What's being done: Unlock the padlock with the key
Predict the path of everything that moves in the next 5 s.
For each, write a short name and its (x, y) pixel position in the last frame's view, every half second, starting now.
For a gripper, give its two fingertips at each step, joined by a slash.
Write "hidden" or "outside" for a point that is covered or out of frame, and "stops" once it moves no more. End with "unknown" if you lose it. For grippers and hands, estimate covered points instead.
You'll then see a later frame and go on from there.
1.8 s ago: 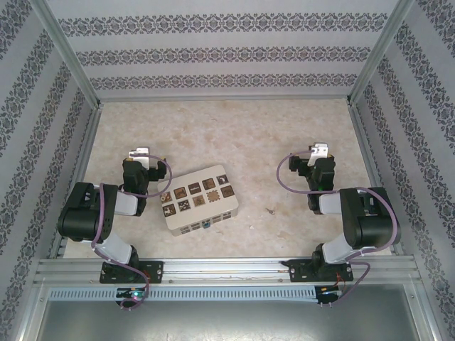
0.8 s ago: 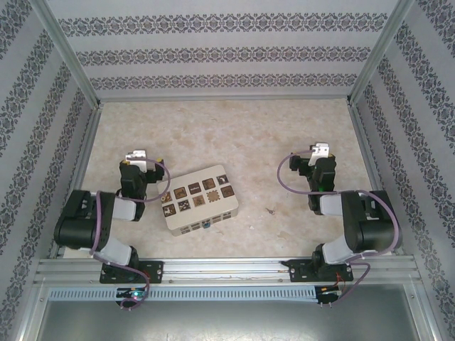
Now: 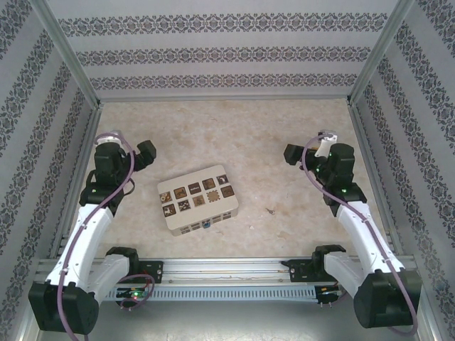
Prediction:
beige box with picture tiles: (198, 200) (198, 200) (201, 199) (203, 197) (209, 190) (219, 174) (227, 161) (229, 158) (231, 155) stops
small blue padlock: (206, 224) (206, 224) (208, 224) (211, 223) (213, 215) (217, 197) (221, 183) (222, 180) (223, 177) stops
robot's left gripper: (125, 155)/(148, 145) (142, 196)/(161, 181) (159, 214)/(175, 197) (169, 211)/(184, 195) (175, 205)/(192, 190) (187, 177)/(204, 164) (198, 152)/(215, 142) (202, 143)/(219, 134) (188, 137)/(206, 128) (177, 164)/(194, 154) (174, 175)/(190, 164)
robot's right gripper: (289, 146)/(310, 149) (245, 176)/(264, 178) (227, 192)/(246, 194) (220, 191)/(238, 194) (224, 186)/(240, 189) (236, 175)/(251, 181) (242, 166)/(257, 172) (245, 160)/(262, 168) (264, 163)/(283, 167) (266, 200)/(283, 203) (268, 211)/(278, 213)

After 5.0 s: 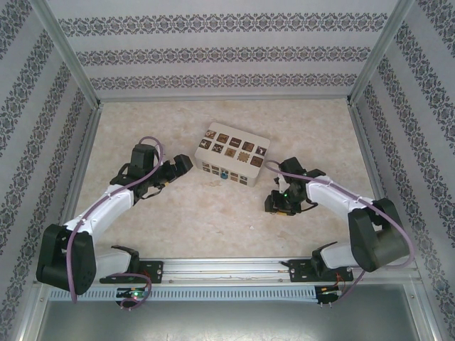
small metal key: (271, 211) hidden hidden hidden hidden hidden (247, 163) (247, 163) (247, 162) (241, 158) (235, 153)
robot's left gripper: (174, 175)/(190, 164) (173, 175)/(190, 164) (172, 175)/(189, 164) (172, 173)/(189, 162) (184, 158)/(195, 151) (216, 153)/(224, 150) (237, 157)/(244, 155) (242, 160)/(247, 159) (245, 160)/(245, 159) (238, 154)/(238, 154) (232, 150)/(232, 150)
robot's right gripper: (268, 211)/(278, 213) (269, 212)/(276, 214) (271, 214)/(274, 215) (272, 214)/(272, 214) (259, 188)/(259, 188) (249, 168)/(249, 168) (247, 167)/(247, 167) (247, 166)/(247, 166) (247, 166)/(247, 166) (254, 161)/(256, 164) (248, 157)/(252, 160)

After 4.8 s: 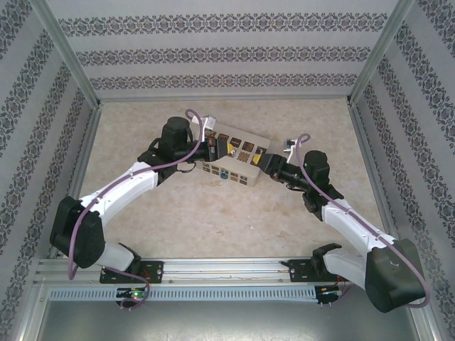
small metal key: (233, 153) (237, 153) (237, 154) (237, 154) (237, 154) (237, 153) (237, 152) (239, 155) (242, 160) stops
robot's left gripper: (231, 148)/(231, 148) (234, 150)/(234, 150) (236, 149)/(236, 149) (236, 149)/(236, 149) (236, 150)/(236, 150) (236, 150)/(236, 150) (234, 149)/(235, 149) (207, 146)/(219, 147) (189, 160)/(207, 162) (193, 170)/(210, 171) (201, 177)/(214, 178)
robot's right gripper: (254, 158)/(258, 162) (240, 158)/(244, 159) (236, 157)/(239, 158) (237, 157)/(238, 157) (235, 157)/(236, 157) (235, 157)/(236, 157) (236, 157)/(236, 157) (239, 160)/(240, 160) (243, 166)/(244, 166) stops

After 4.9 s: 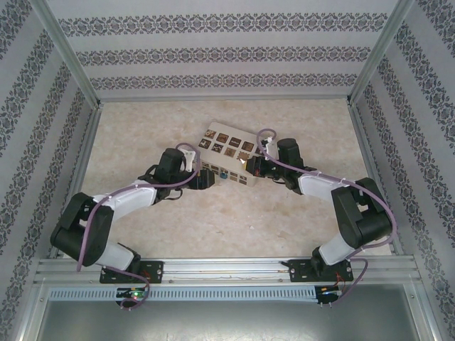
small metal key: (242, 161) (242, 162) (242, 163) (242, 163) (242, 163) (242, 163) (244, 164) (248, 172) (248, 185) stops
robot's left gripper: (200, 176)/(214, 178) (207, 178)/(219, 179) (213, 174)/(225, 175) (216, 174)/(226, 175) (222, 175)/(230, 176) (226, 175)/(230, 175) (226, 174)/(230, 174) (227, 177)/(230, 177) (229, 176)/(232, 175) stops
robot's right gripper: (244, 166)/(244, 166) (244, 167)/(244, 167) (244, 167)/(244, 167) (244, 167)/(244, 167) (244, 167)/(244, 167) (244, 167)/(244, 167) (245, 167)/(245, 167) (249, 178)/(249, 178) (246, 192)/(246, 192) (245, 191)/(245, 191) (243, 188)/(243, 188)

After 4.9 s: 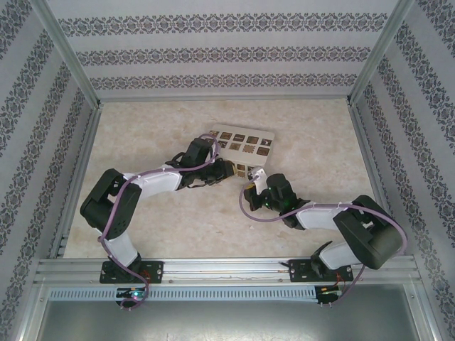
small metal key: (247, 183) (243, 180) (241, 178) (240, 176) stops
robot's right gripper: (244, 189)/(244, 189) (242, 184)/(242, 184) (241, 182)/(241, 182) (241, 181)/(241, 181) (239, 178)/(239, 178) (240, 179)/(240, 179) (240, 179)/(240, 179) (241, 179)/(241, 179) (240, 179)/(240, 179) (240, 178)/(240, 178) (242, 176)/(242, 176)

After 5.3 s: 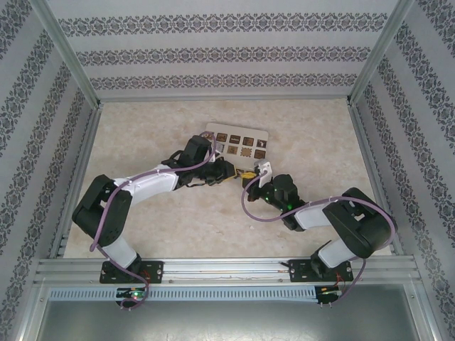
small metal key: (242, 171) (244, 169) (249, 157) (246, 148) (241, 153) (239, 156) (239, 156) (239, 156) (239, 156) (240, 156) (245, 161)
robot's left gripper: (234, 175)/(236, 174) (228, 175)/(233, 172) (213, 181)/(225, 178) (208, 177)/(222, 176) (209, 174)/(222, 174) (210, 179)/(223, 181) (215, 178)/(227, 180) (219, 176)/(228, 178) (221, 175)/(228, 177) stops
robot's right gripper: (242, 176)/(242, 176) (245, 175)/(245, 175) (252, 158)/(252, 158) (247, 152)/(247, 152) (241, 158)/(241, 158) (240, 160)/(240, 160) (240, 160)/(240, 160) (240, 160)/(240, 160) (240, 160)/(240, 160) (240, 161)/(240, 161) (245, 165)/(245, 165)

